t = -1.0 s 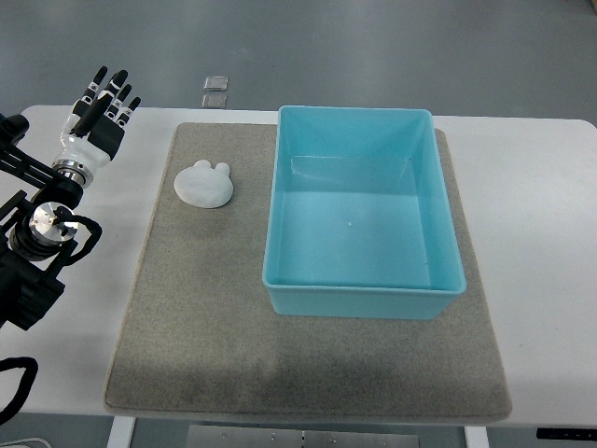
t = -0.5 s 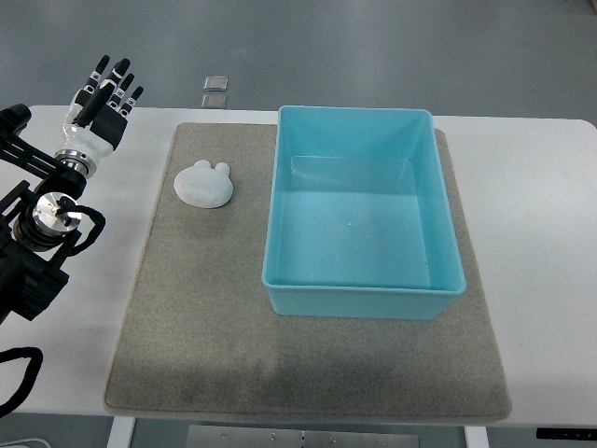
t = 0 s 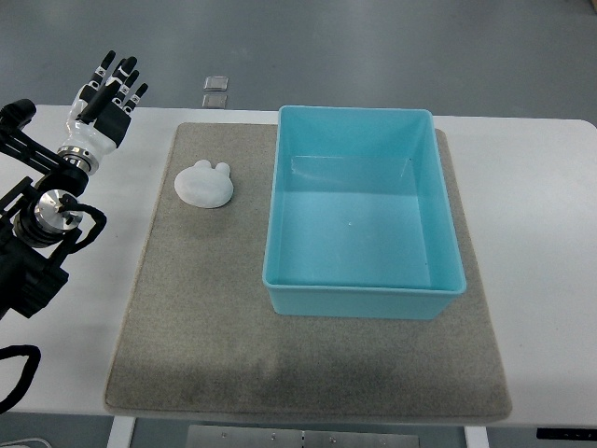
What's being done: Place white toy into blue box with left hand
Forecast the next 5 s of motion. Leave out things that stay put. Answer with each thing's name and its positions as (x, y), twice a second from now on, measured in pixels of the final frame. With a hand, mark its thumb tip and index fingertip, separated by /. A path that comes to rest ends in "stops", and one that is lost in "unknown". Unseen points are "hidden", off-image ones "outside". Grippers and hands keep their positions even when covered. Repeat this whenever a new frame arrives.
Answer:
white plush toy: (203, 185) (203, 185) (203, 185) (203, 185) (203, 185) (203, 185) (203, 185) (203, 185) (203, 183) (199, 174) (251, 165)
black and white robot hand: (133, 59)/(113, 52) (150, 77)/(130, 59) (167, 96)/(146, 65) (174, 101)/(154, 67) (203, 141)/(197, 87) (205, 172)/(216, 109) (199, 197)/(226, 131) (194, 208)/(225, 145) (195, 205)/(220, 154) (197, 184)/(205, 146) (249, 173)/(259, 133)

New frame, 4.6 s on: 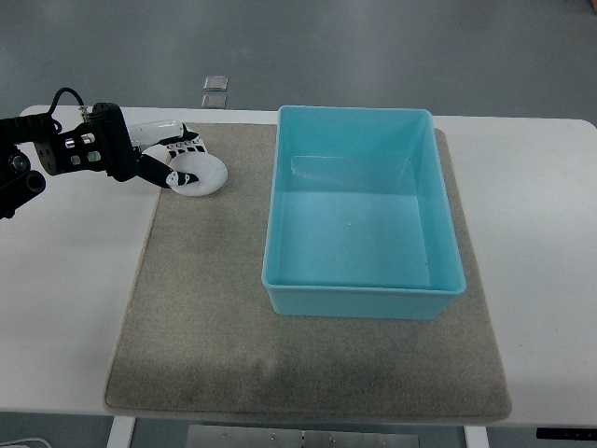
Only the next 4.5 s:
white plush toy: (198, 173) (266, 163) (324, 163) (344, 200) (364, 237) (368, 245) stops
black and white robot hand: (198, 179)/(201, 145) (263, 171)/(274, 130) (315, 166)/(333, 117) (315, 177)/(340, 111) (314, 188)/(348, 106) (257, 122)/(257, 58) (186, 37)/(143, 0) (142, 27)/(108, 4) (134, 49)/(110, 43) (148, 70)/(129, 67)

